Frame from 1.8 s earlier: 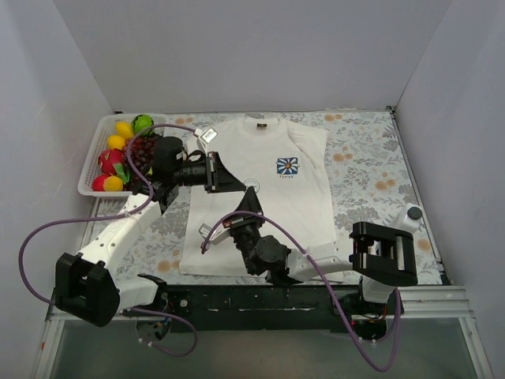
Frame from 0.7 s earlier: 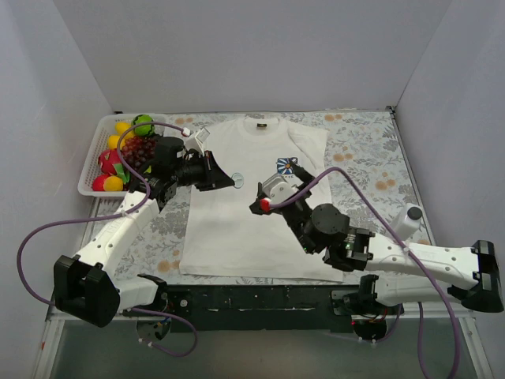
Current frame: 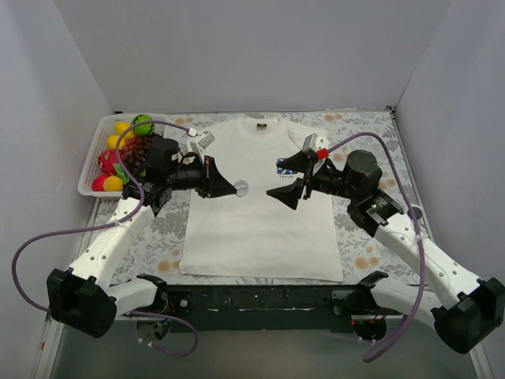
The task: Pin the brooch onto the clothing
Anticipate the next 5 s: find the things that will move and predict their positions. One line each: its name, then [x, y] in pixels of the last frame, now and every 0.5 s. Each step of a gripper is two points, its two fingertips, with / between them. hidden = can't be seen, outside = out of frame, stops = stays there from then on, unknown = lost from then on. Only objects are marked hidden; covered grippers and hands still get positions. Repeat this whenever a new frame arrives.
round silver brooch: [241, 188] [245, 196] [250, 200] [252, 201] [252, 199] [257, 191] [268, 181] [273, 176] stops
robot's left gripper: [236, 189]/[237, 190] [239, 197]/[239, 197] [245, 200]/[246, 200] [247, 200]/[247, 201] [246, 200]/[247, 201] [242, 186]/[250, 193] [250, 174]/[257, 182] [265, 172]/[268, 178] [271, 173]/[272, 177] [273, 175]/[273, 176] [269, 179]/[269, 180]
robot's right gripper: [266, 190]/[275, 165] [265, 201]/[263, 181] [254, 191]/[253, 181] [249, 195]/[249, 189] [248, 196]/[248, 196] [254, 186]/[254, 186] [271, 176]/[271, 176] [277, 171]/[277, 171] [279, 169]/[279, 169] [276, 171]/[279, 165] [276, 176]/[284, 157]

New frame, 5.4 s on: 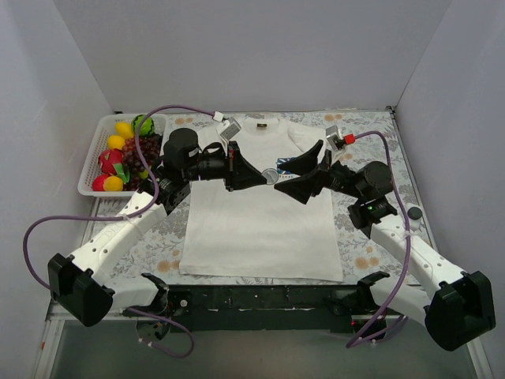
robot's right gripper: [275, 183]/[278, 165] [274, 179]/[274, 169] [272, 177]/[272, 172] [271, 179]/[271, 175] [270, 177]/[270, 177] [268, 174]/[268, 174] [266, 174]/[266, 174] [267, 176]/[267, 176] [265, 177]/[265, 177] [268, 201]/[273, 183] [278, 194]/[288, 167]

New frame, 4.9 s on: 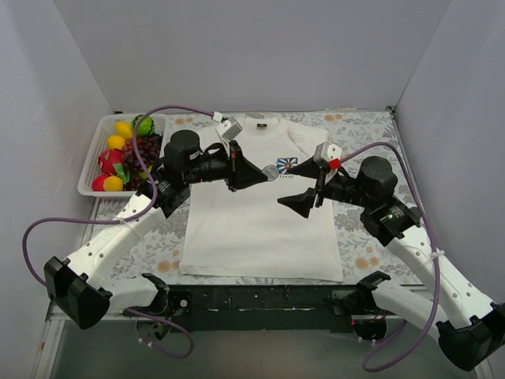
round silver brooch: [271, 173] [265, 169] [248, 160] hidden hidden [238, 177] [247, 171] [250, 172] [250, 174] [252, 161] hidden
robot's left gripper: [267, 176]/[268, 177] [264, 174]/[264, 174] [247, 163]/[248, 163] [228, 170]/[229, 170] [223, 175]/[224, 175] [231, 179]/[232, 179] [246, 172]/[248, 172] [247, 177]/[248, 177] [247, 179]/[248, 179] [251, 164]/[252, 165] [242, 157]/[244, 157]
robot's right gripper: [277, 198]/[286, 171] [275, 189]/[286, 164] [270, 182]/[282, 163] [267, 181]/[280, 164] [267, 184]/[280, 169] [266, 187]/[280, 173] [265, 188]/[277, 173] [265, 190]/[277, 176] [265, 191]/[277, 177] [265, 192]/[278, 179] [264, 196]/[277, 184]

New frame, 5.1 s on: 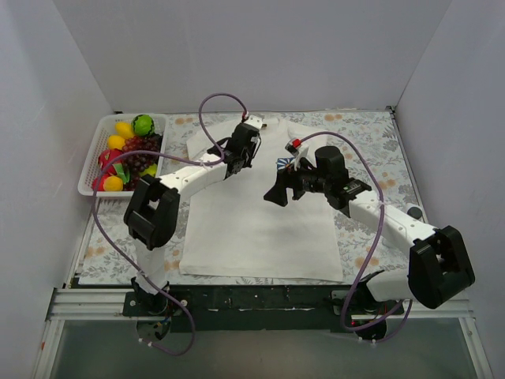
robot's left gripper: [241, 156]/[242, 156] [220, 150]/[221, 151] [214, 151]/[215, 152] [219, 153]/[220, 154] [223, 155]/[224, 155] [235, 154]/[237, 154] [239, 152]/[241, 152] [235, 147]/[237, 147] [226, 150]/[228, 151] [231, 155]/[232, 155] [238, 155]/[239, 156]
robot's right gripper: [264, 196]/[278, 184] [267, 193]/[282, 182] [275, 189]/[291, 182] [277, 188]/[293, 180] [279, 189]/[294, 182] [280, 190]/[296, 184] [280, 191]/[296, 185] [279, 193]/[294, 187] stops

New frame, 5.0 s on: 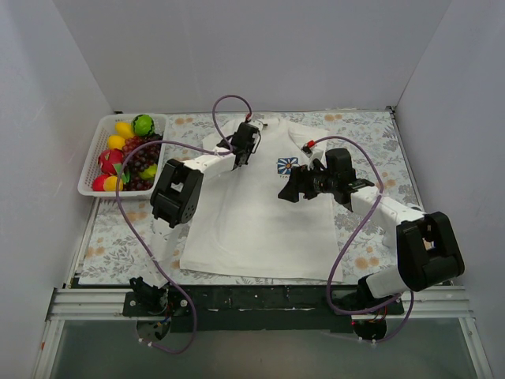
round silver brooch: hidden hidden [250, 138] [252, 140] [254, 142] [255, 146] [252, 151] [255, 157] [257, 162] stops
white T-shirt with blue flower print: [264, 199] [267, 201] [269, 203] [270, 205] [270, 207] [270, 210] [270, 212] [269, 215] stops
robot's left gripper: [237, 155]/[239, 156] [247, 153]/[248, 153] [250, 143]/[251, 143] [251, 146]/[252, 146] [254, 148]/[255, 148] [255, 149]/[256, 149] [250, 155]/[251, 156] [253, 163]/[254, 163] [254, 165]/[255, 166] stops
robot's right gripper: [279, 195]/[294, 189] [278, 195]/[293, 189] [277, 193]/[292, 187] [273, 178]/[286, 172] [262, 169]/[273, 163] [260, 166]/[271, 158] [261, 165]/[269, 149] [260, 168]/[261, 149] [260, 171]/[260, 154] [259, 171]/[259, 154] [259, 171]/[258, 161]

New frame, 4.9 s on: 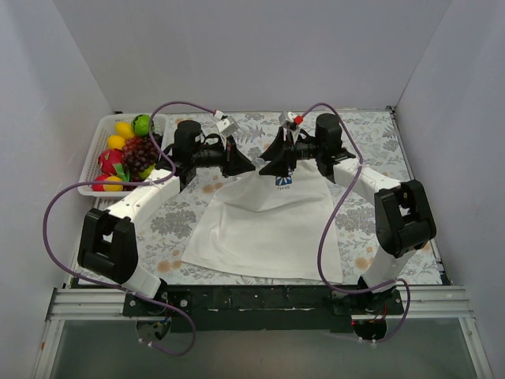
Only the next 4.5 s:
robot's right gripper: [259, 171]/[258, 160] [258, 168]/[257, 160] [258, 168]/[257, 162] [260, 168]/[258, 164] [260, 168]/[258, 165] [259, 167]/[259, 166] [255, 164]/[254, 164] [256, 163]/[256, 163] [263, 161]/[259, 162] [275, 155]/[270, 152]

